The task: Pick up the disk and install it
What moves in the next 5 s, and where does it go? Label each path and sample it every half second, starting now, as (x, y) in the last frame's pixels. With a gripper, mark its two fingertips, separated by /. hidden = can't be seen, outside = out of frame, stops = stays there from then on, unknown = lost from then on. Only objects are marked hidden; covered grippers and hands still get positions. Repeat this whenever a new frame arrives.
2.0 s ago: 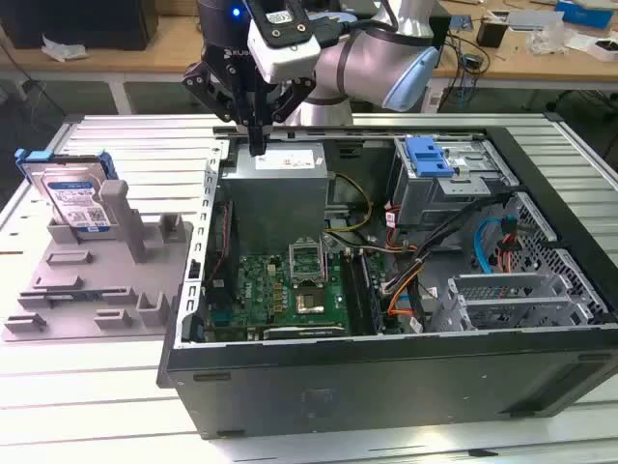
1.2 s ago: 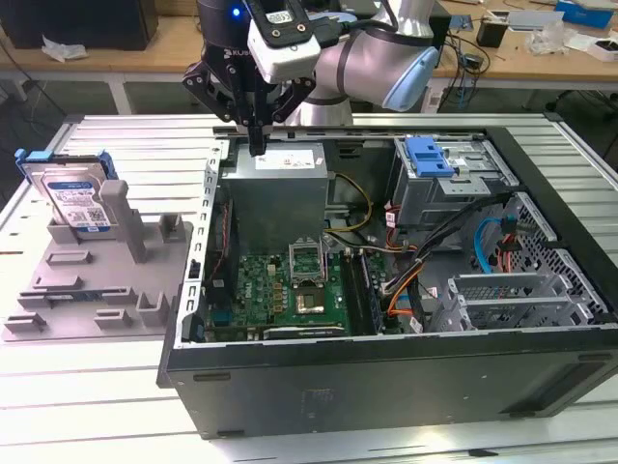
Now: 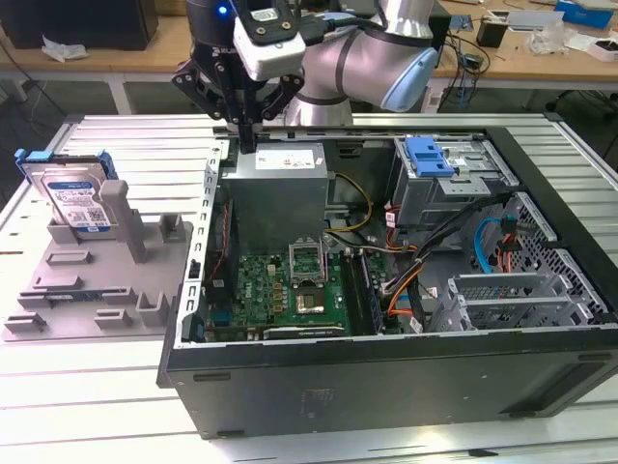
gripper: (244, 149)/(244, 149) (229, 147)/(229, 147) (208, 146)/(207, 146) (183, 142)/(182, 142) (164, 139)/(163, 139) (138, 136)/(137, 136) (123, 133)/(122, 133) (105, 130)/(105, 130) (91, 127)/(91, 127) (72, 123)/(72, 123) (59, 119)/(58, 119)

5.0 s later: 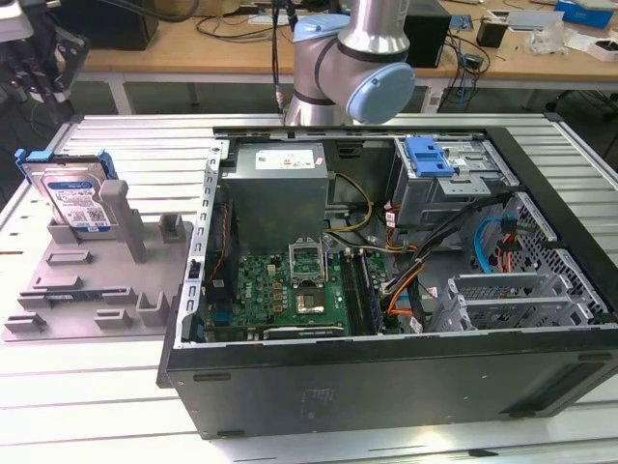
gripper: (59, 119)/(58, 119) (46, 116)/(45, 116) (35, 112)/(34, 112) (35, 112)/(34, 112) (35, 112)/(34, 112) (35, 112)/(34, 112) (36, 112)/(35, 112) (36, 112)/(36, 112) (35, 113)/(34, 113) (36, 113)/(31, 113) (44, 112)/(21, 115)

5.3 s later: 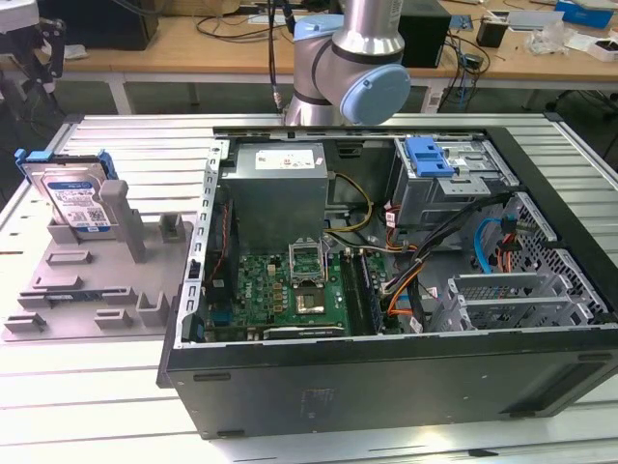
gripper: (47, 111)/(17, 115) (46, 111)/(17, 117) (46, 111)/(17, 118) (45, 112)/(17, 120) (44, 112)/(17, 121) (43, 112)/(17, 122) (41, 111)/(17, 123) (40, 112)/(17, 124) (38, 112)/(18, 125) stops

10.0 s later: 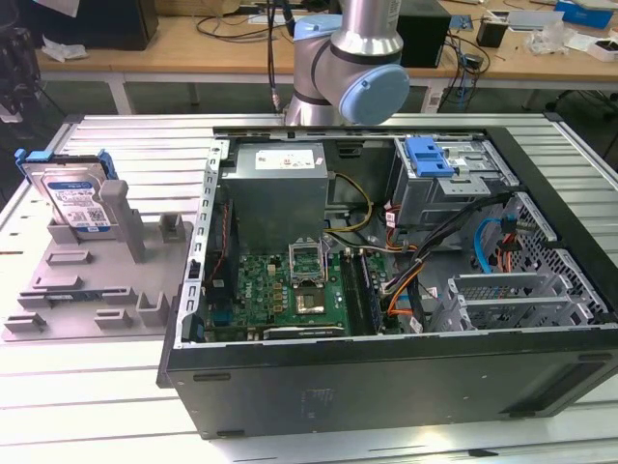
gripper: (33, 124)/(24, 139) (33, 127)/(24, 141) (34, 129)/(24, 144) (34, 132)/(24, 147) (35, 134)/(26, 149) (37, 136)/(27, 151) (38, 138)/(28, 152) (38, 138)/(29, 153) stops

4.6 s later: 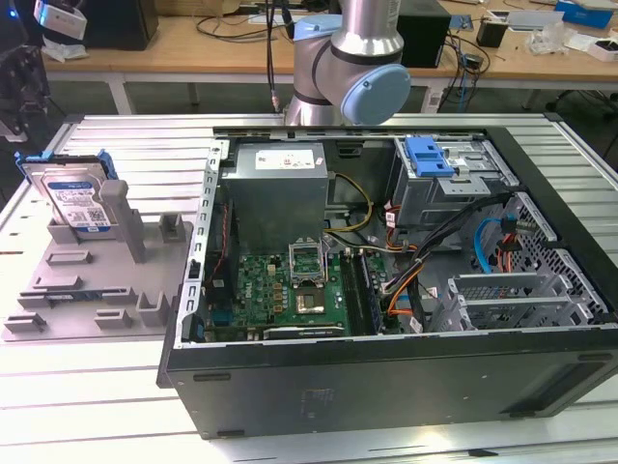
gripper: (41, 138)/(28, 156) (42, 140)/(29, 158) (43, 142)/(31, 160) (45, 144)/(32, 162) (45, 144)/(33, 162) (43, 145)/(30, 163) (43, 147)/(31, 165) (44, 148)/(31, 166) (44, 150)/(31, 168) (44, 152)/(31, 170) (47, 155)/(34, 173)

